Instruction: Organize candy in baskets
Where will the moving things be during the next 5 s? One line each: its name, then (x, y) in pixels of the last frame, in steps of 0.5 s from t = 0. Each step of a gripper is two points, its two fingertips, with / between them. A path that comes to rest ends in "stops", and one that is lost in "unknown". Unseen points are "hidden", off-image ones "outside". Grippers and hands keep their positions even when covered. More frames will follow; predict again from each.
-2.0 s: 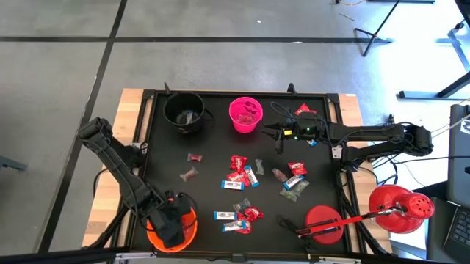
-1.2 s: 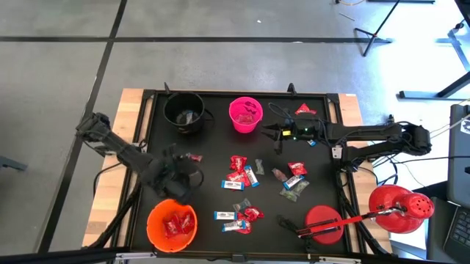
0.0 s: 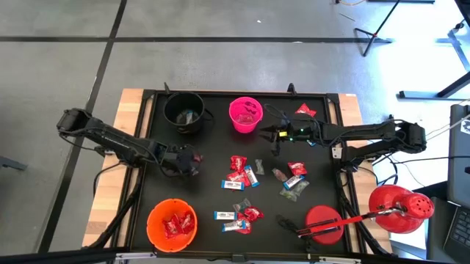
pink candy in clear wrapper: (189, 174) (189, 174) (189, 174) (195, 170) (211, 154) (225, 134) (230, 134) (229, 136) stops
left gripper: (189, 166)/(192, 176) (187, 169)/(191, 177) (188, 171)/(190, 176) (193, 168)/(195, 171) (208, 153)/(210, 156) (221, 135)/(223, 138) (225, 136)/(228, 138) (225, 138)/(227, 140) stops
right gripper: (258, 129)/(258, 135) (258, 129)/(258, 135) (258, 129)/(258, 134) (258, 128)/(258, 134) (258, 128)/(257, 134) (256, 126)/(255, 131) (246, 125)/(245, 131) (233, 130)/(233, 137) (230, 133)/(230, 138) (229, 134)/(229, 139) (229, 136)/(229, 139)

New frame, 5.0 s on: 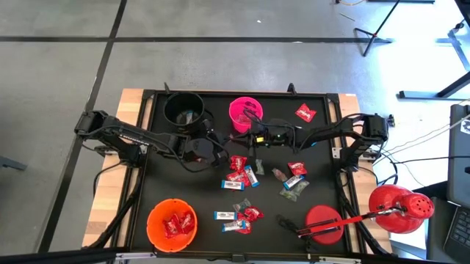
pink candy in clear wrapper: (228, 139) (228, 138) (239, 121) (245, 114) (245, 118) stops
pink candy in clear wrapper: (195, 157) (195, 157) (195, 157) (195, 157) (195, 157) (195, 157) (195, 157) hidden hidden (234, 147) (234, 147)
left gripper: (223, 140)/(225, 142) (220, 136)/(226, 143) (209, 137)/(217, 144) (200, 139)/(209, 147) (195, 145)/(204, 153) (195, 149)/(199, 159) (195, 153)/(195, 161) (197, 155)/(197, 159) (207, 153)/(207, 157) (224, 149)/(224, 152) (230, 146)/(230, 149)
right gripper: (229, 136)/(229, 139) (230, 136)/(230, 139) (241, 119)/(240, 122) (247, 109)/(246, 113) (246, 110)/(245, 118) (242, 119)/(241, 128) (239, 125)/(239, 133) (239, 125)/(239, 133) (238, 129)/(239, 137) (235, 138)/(237, 147) (234, 142)/(236, 150)

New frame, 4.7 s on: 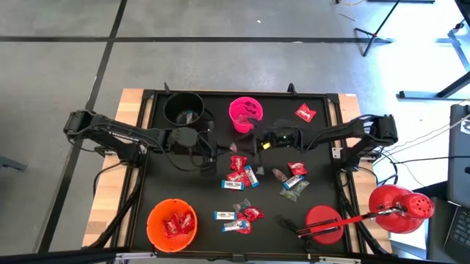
pink candy in clear wrapper: (234, 147) (234, 148) (234, 148) (240, 131) (249, 107) (246, 115) stops
grey-green candy in clear wrapper: (259, 166) (259, 166) (259, 166) (259, 166) (259, 166) (259, 166) (259, 166) (259, 166) (259, 166) (257, 166) (255, 141)
left gripper: (231, 147)/(231, 150) (230, 145)/(230, 149) (228, 143)/(229, 147) (217, 137)/(218, 144) (198, 131)/(201, 140) (193, 132)/(199, 140) (196, 134)/(202, 142) (202, 138)/(209, 146) stops
right gripper: (234, 142)/(236, 150) (235, 143)/(236, 149) (235, 144)/(236, 149) (240, 133)/(240, 136) (249, 112)/(248, 115) (253, 105)/(252, 111) (259, 115)/(259, 124) (260, 149)/(263, 156) (255, 162)/(262, 166) (255, 163)/(258, 165) (254, 141)/(256, 143)

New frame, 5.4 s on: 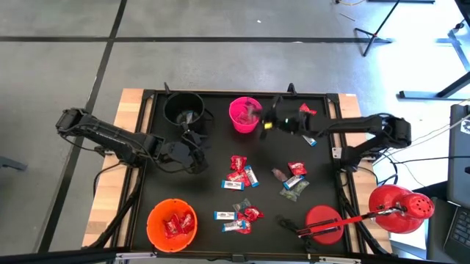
red candy packet: (238, 163) (238, 163) (238, 163) (238, 163) (237, 163) (237, 164) (235, 161) (229, 150) (229, 148) stops
left gripper: (203, 138)/(210, 146) (203, 138)/(210, 146) (206, 136)/(211, 145) (207, 136)/(211, 145) (207, 137)/(211, 146) (206, 138)/(211, 146) (206, 139)/(211, 147) (211, 140)/(217, 148) (222, 145)/(225, 153) stops
right gripper: (252, 111)/(252, 114) (252, 104)/(251, 107) (252, 103)/(248, 111) (242, 146)/(245, 155) (240, 153)/(242, 160) (238, 159)/(240, 164) (237, 159)/(238, 162) (232, 147)/(233, 150) (231, 142)/(232, 145) stops

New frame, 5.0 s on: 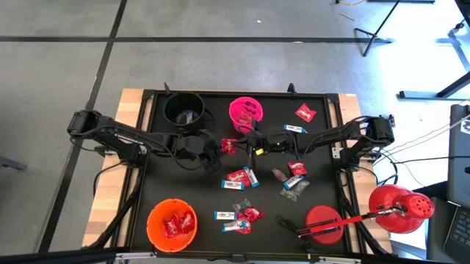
red candy packet: (228, 146) (225, 147) (209, 166) (191, 197) (184, 212) (181, 221) (179, 226) stops
left gripper: (220, 143)/(225, 150) (218, 148)/(220, 151) (202, 165)/(203, 169) (184, 195)/(183, 198) (179, 212)/(177, 215) (178, 214)/(172, 224) (185, 195)/(179, 206) (201, 167)/(202, 175) (209, 158)/(210, 164) stops
right gripper: (231, 142)/(232, 144) (232, 141)/(231, 146) (234, 140)/(232, 150) (236, 140)/(234, 151) (236, 140)/(234, 151) (235, 141)/(233, 152) (240, 153)/(243, 163) (244, 166)/(251, 174) (245, 169)/(252, 175) (247, 168)/(253, 172) (248, 165)/(253, 169)

